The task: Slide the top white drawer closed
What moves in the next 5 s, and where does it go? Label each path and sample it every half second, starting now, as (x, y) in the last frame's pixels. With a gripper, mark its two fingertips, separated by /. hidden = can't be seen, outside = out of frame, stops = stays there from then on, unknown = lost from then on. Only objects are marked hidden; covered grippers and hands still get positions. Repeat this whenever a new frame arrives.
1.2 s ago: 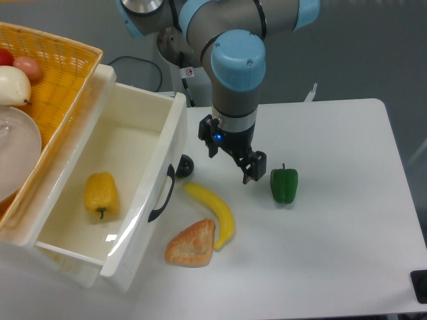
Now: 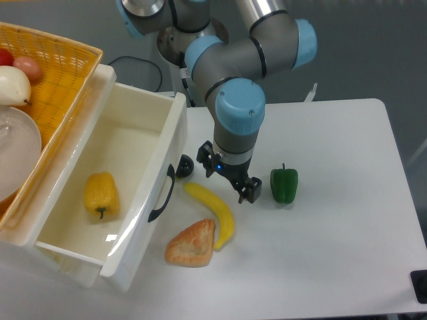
white drawer with black handle: (112, 180) (112, 180) (112, 180) (112, 180) (110, 179) (107, 179) (104, 178) (96, 176) (89, 174) (80, 171) (71, 169)
yellow bell pepper: (101, 194) (101, 194) (101, 194) (101, 194) (100, 194) (98, 193) (95, 193) (89, 191) (82, 189) hidden hidden
gripper: (240, 199)/(211, 174) (250, 207)/(216, 189) (248, 212)/(211, 200) (237, 219)/(200, 207) (227, 221)/(191, 208) (224, 221)/(188, 208) (220, 220)/(184, 206) (212, 220)/(177, 205) (202, 220)/(167, 204) (192, 220)/(158, 203) (180, 220)/(147, 202)

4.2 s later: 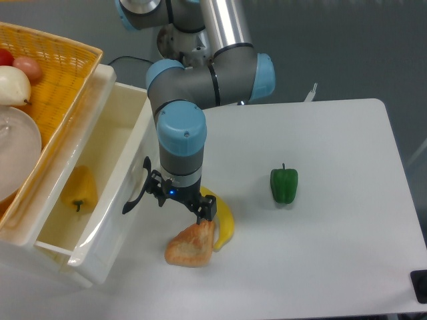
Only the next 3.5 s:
white drawer with black handle: (85, 173) (76, 170) (66, 167) (57, 165) (53, 164) (50, 163) stops
gripper: (200, 220)/(166, 204) (186, 220)/(152, 203) (176, 220)/(143, 201) (167, 220)/(135, 201) (162, 220)/(130, 200) (160, 219)/(128, 198) (180, 223)/(147, 204) (223, 223)/(191, 200)

